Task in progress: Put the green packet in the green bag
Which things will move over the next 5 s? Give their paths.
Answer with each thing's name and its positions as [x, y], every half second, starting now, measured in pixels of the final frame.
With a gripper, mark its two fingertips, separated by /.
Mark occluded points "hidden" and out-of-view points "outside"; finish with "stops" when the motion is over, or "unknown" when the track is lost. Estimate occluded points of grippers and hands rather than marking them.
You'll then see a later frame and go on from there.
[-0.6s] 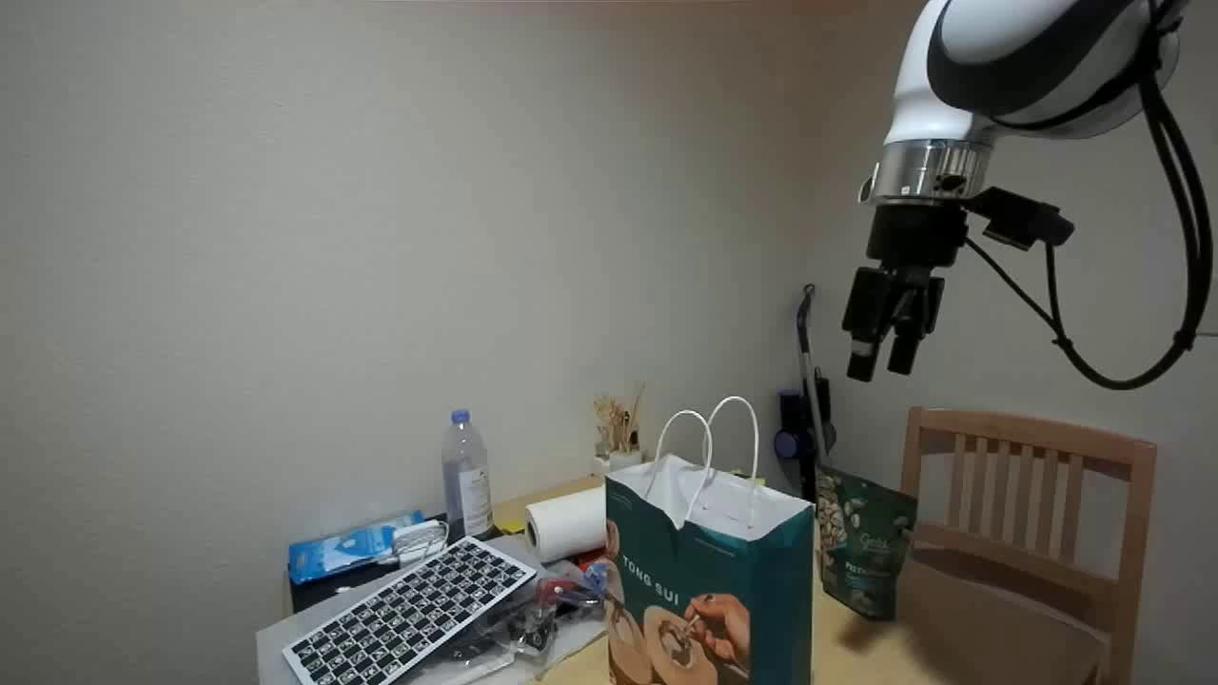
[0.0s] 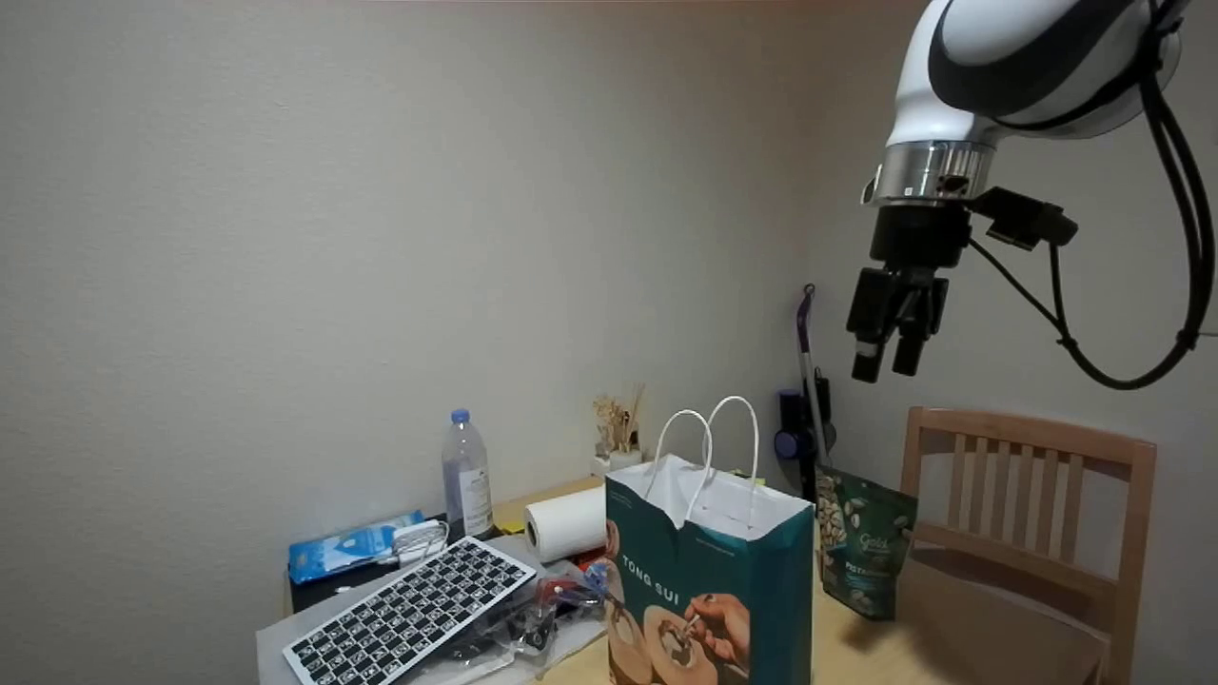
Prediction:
green pistachio packet: [864, 542] [864, 542] [864, 542] [864, 542] [864, 542] [864, 542] [864, 542] [861, 544] [861, 533] [862, 515] [868, 458]
gripper: [904, 374]/[866, 381] [939, 394]/[902, 402] [940, 393]/[900, 399] [917, 404]/[874, 413] [925, 456]/[885, 474] [923, 457]/[884, 475] [894, 489]/[861, 510] [870, 512]/[856, 523] [862, 513]/[861, 514] [866, 494]/[866, 494] [871, 416]/[871, 417]

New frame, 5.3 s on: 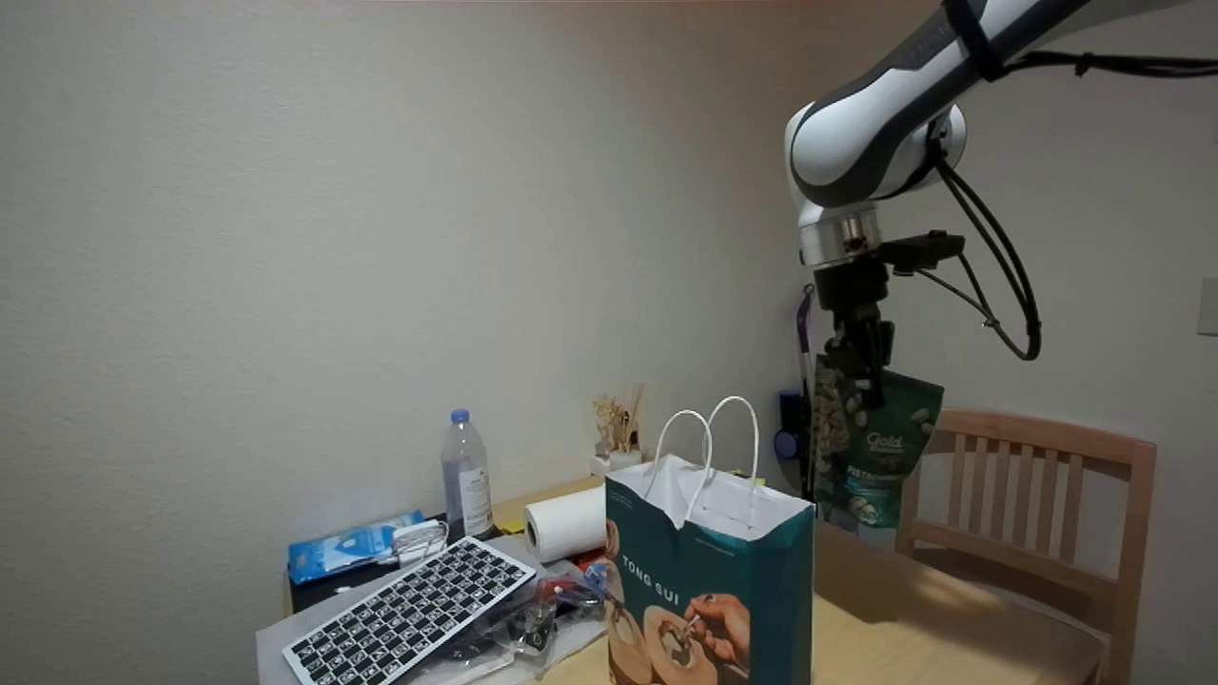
green pistachio packet: [872, 441] [865, 447] [822, 417] [803, 369] [785, 327] [775, 326] [765, 325] [757, 335] [755, 394] [736, 453] [719, 504]
gripper: [877, 405]/[876, 405] [871, 409]/[871, 410] [831, 379]/[831, 379] [797, 329]/[797, 330] [800, 294]/[799, 295] [774, 240]/[773, 241] [761, 223]/[760, 224] [772, 294]/[771, 294] [764, 348]/[763, 349] [741, 381]/[740, 382] [729, 367]/[714, 388]

